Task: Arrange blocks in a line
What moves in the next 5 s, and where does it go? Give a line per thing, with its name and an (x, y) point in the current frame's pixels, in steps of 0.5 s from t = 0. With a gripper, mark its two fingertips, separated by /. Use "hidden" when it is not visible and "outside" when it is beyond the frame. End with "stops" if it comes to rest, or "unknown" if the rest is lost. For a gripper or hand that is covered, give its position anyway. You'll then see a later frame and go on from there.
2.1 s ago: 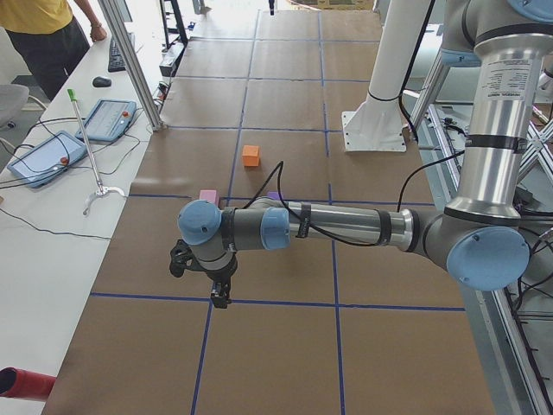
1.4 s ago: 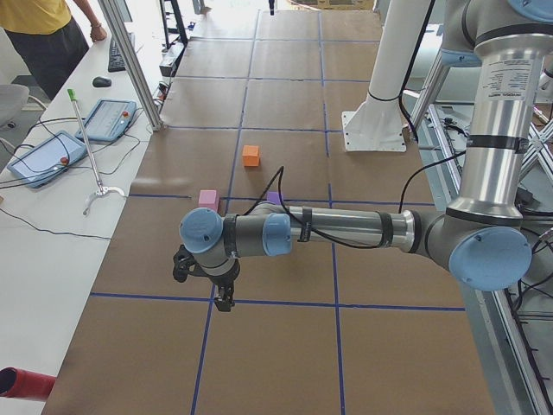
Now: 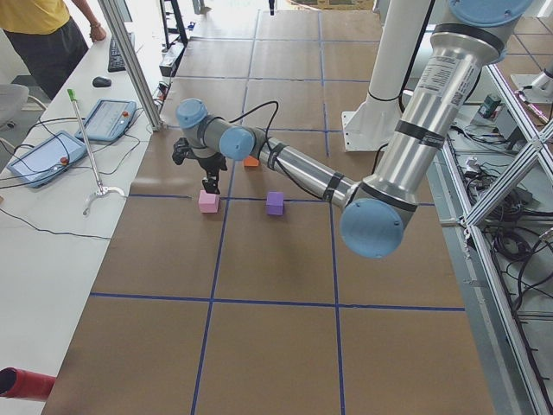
orange block: (251, 156) (251, 156) (251, 156) (251, 156) (251, 156) (251, 156) (250, 155) (243, 148) (229, 159) (229, 181) (231, 193)
robot's left gripper: (222, 176)/(229, 157) (233, 152)/(237, 136) (243, 151)/(246, 136) (248, 156)/(251, 142) (249, 160)/(252, 145) (250, 164)/(253, 149) (252, 164)/(255, 153) (247, 155)/(249, 146) (231, 165)/(234, 155) (228, 195)/(232, 185) (232, 201)/(235, 190)

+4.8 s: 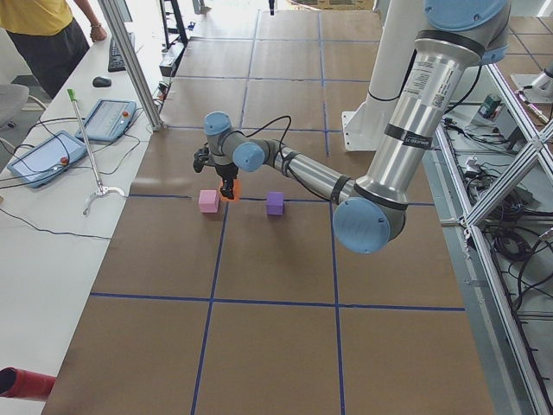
orange block: (230, 191) (233, 194) (236, 197) (238, 200) stops
robot's left gripper: (231, 198)/(234, 188) (233, 204)/(236, 193) (239, 205)/(241, 194) (240, 209)/(242, 198) (240, 210)/(243, 199) (241, 211)/(243, 200) (241, 211)/(243, 200) (242, 211)/(244, 200) (242, 210)/(244, 200) (242, 212)/(245, 199) (241, 213)/(245, 194)

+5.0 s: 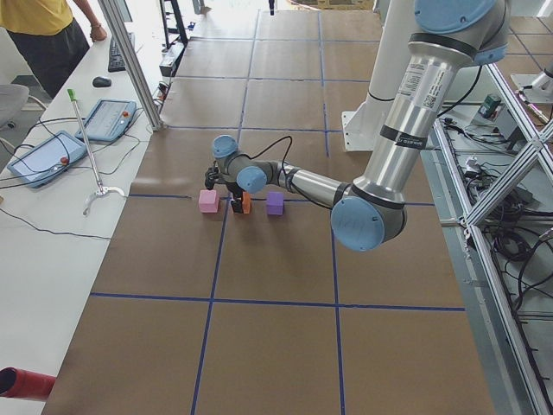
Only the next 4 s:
robot's left gripper: (241, 212)/(245, 194) (238, 203)/(241, 183) (239, 190)/(241, 168) (220, 219)/(227, 195) (204, 282)/(216, 252) (211, 296)/(221, 265) (218, 302)/(226, 271) stops

